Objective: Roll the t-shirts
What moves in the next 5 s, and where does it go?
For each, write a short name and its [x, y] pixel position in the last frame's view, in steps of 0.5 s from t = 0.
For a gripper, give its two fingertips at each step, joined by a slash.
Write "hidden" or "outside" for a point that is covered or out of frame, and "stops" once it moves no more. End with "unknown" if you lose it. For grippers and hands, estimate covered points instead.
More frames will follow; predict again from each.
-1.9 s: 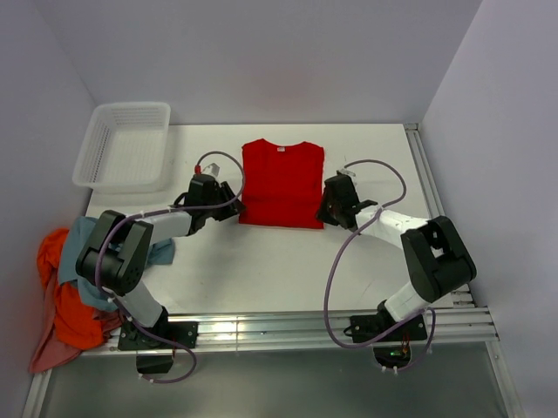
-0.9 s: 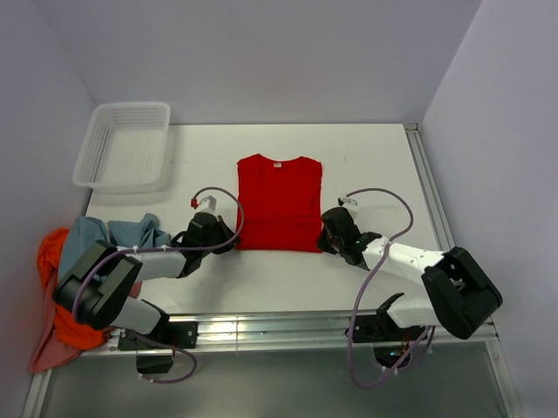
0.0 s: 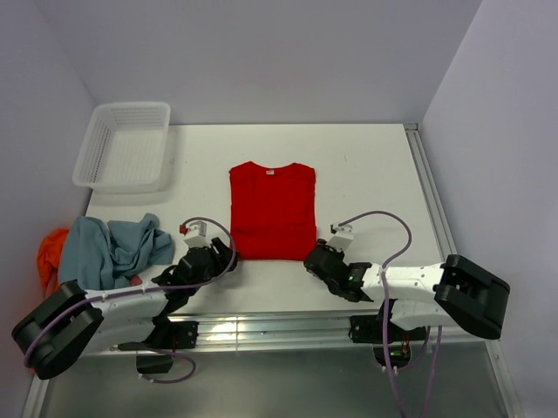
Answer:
robot's left gripper: [226, 256]/[238, 252] [229, 253]/[240, 251] [234, 253]/[234, 253] [234, 257]/[234, 257] [234, 248]/[234, 248] [232, 235]/[232, 235] [230, 260]/[230, 260] [231, 251]/[231, 251] [229, 239]/[229, 239] [228, 226]/[228, 226] [232, 212]/[232, 212]
robot's right gripper: [310, 257]/[318, 258] [311, 255]/[318, 256] [314, 255]/[314, 255] [317, 257]/[317, 257] [321, 253]/[321, 253] [320, 236]/[320, 236] [319, 265]/[319, 265] [319, 258]/[319, 258] [321, 244]/[321, 244] [318, 229]/[318, 229] [318, 221]/[318, 221]

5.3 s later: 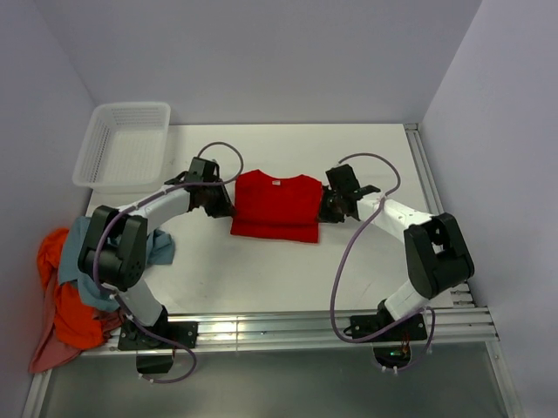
red t-shirt: [276, 208] [278, 207] [279, 206] [277, 209] [275, 219] [275, 226] stops
robot's left gripper: [232, 213]/[235, 211] [221, 195]/[232, 190] [243, 207]/[251, 203] [244, 198]/[249, 195] [242, 183]/[251, 180] [209, 185]/[228, 175] [218, 211]/[234, 201] [226, 208]/[234, 201] [232, 200]/[233, 200] stops
robot's right gripper: [318, 219]/[318, 219] [325, 205]/[329, 206] [316, 211]/[317, 211] [313, 223]/[313, 223] [279, 264]/[280, 264] [259, 237]/[283, 232] [249, 231]/[273, 223] [234, 239]/[257, 226] [238, 243]/[258, 229] [241, 238]/[259, 225] [248, 235]/[263, 225]

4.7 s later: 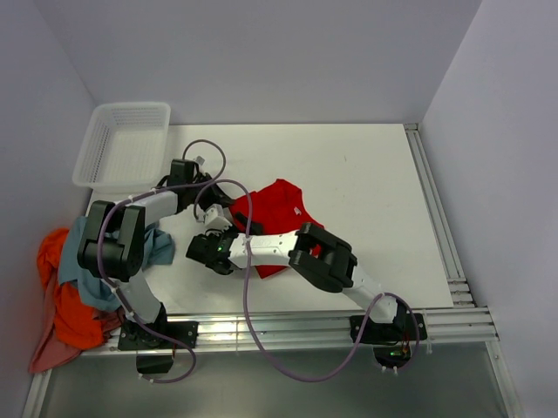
red t-shirt: [278, 227] [277, 227] [281, 225] [285, 223] [287, 221] [290, 221] [292, 219] [290, 219] [287, 220] stops
robot's left gripper: [233, 203]/[233, 203] [233, 204]/[233, 203] [227, 205]/[231, 202] [223, 193]/[230, 188] [246, 199]/[253, 196] [259, 207]/[265, 204] [263, 205]/[269, 202] [263, 203]/[269, 200] [264, 202]/[270, 199] [239, 191]/[248, 186] [233, 215]/[247, 206]
robot's right gripper: [244, 236]/[261, 224] [254, 232]/[262, 227] [260, 231]/[260, 231] [265, 232]/[265, 232] [266, 233]/[266, 233] [266, 233]/[266, 233] [267, 228]/[271, 231] [281, 239]/[286, 240] [291, 249]/[291, 249] [289, 251]/[289, 251] [286, 252]/[286, 252]

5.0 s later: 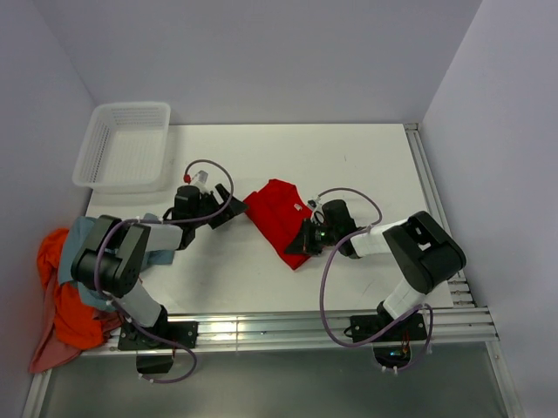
red t-shirt: [285, 222] [285, 222] [285, 222] [289, 218] [289, 217] [284, 219] [279, 222] [276, 219] stops
robot's left gripper: [233, 215]/[247, 206] [246, 207]/[255, 198] [249, 205]/[251, 202] [252, 201]/[254, 199] [251, 200]/[254, 199] [242, 203]/[245, 201] [238, 204]/[241, 202] [235, 201]/[239, 199] [233, 198]/[236, 197] stops
robot's right gripper: [286, 252]/[286, 252] [285, 253]/[285, 253] [284, 253]/[285, 254] [291, 247]/[299, 248] [299, 250]/[299, 250] [285, 251]/[285, 251] [285, 256]/[285, 256] [291, 253]/[295, 255] [303, 246]/[307, 246] [260, 233]/[273, 227] [240, 247]/[258, 231]

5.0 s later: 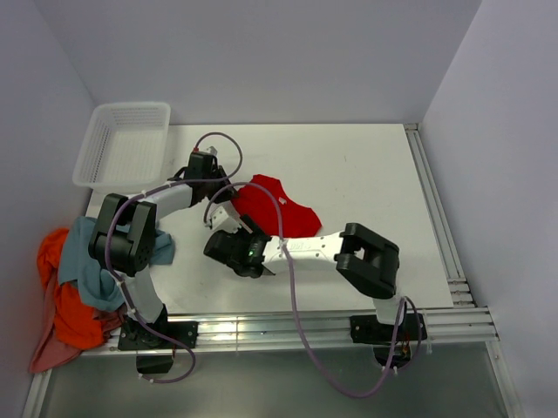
red t-shirt: [275, 216] [276, 217] [276, 217] [276, 216] [277, 215] [278, 213] [278, 214] [275, 217] [272, 220] [271, 225] [271, 231]
robot's left gripper: [235, 196]/[238, 195] [237, 198]/[240, 197] [237, 200]/[240, 199] [236, 201]/[239, 200] [236, 203]/[241, 201] [223, 200]/[242, 190] [220, 201]/[238, 192] [220, 215]/[237, 204] [224, 210]/[240, 201] [235, 208]/[237, 206] [240, 204]/[241, 203]
robot's right gripper: [240, 246]/[258, 230] [248, 241]/[262, 226] [253, 233]/[265, 221] [256, 228]/[267, 218] [266, 225]/[266, 225] [261, 225]/[262, 224] [261, 224]/[262, 224] [260, 227]/[261, 227] [260, 230]/[261, 230] [257, 235]/[259, 236] [262, 242]/[272, 243]

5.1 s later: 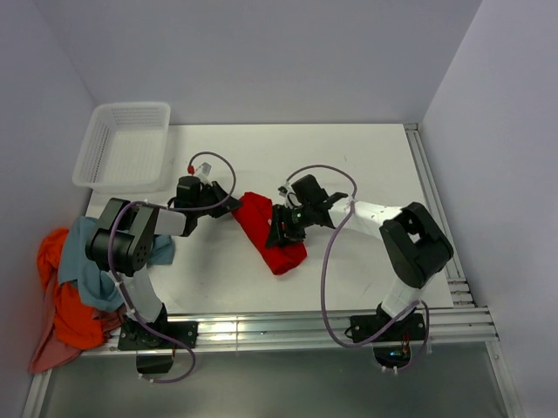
robot's left gripper: [239, 204]/[240, 204] [240, 206]/[242, 206] [241, 206]/[242, 205] [241, 205]/[243, 204] [243, 201]/[245, 200] [245, 201]/[246, 201] [247, 201]/[248, 201] [248, 202]/[251, 201] stops
robot's right gripper: [266, 246]/[275, 247] [275, 261]/[275, 261] [273, 261]/[279, 261] [267, 241]/[284, 235] [247, 255]/[265, 240] [253, 250]/[266, 236] [260, 243]/[271, 232] [268, 239]/[270, 237] [269, 241]/[273, 240] [269, 245]/[273, 245] [269, 246]/[273, 246]

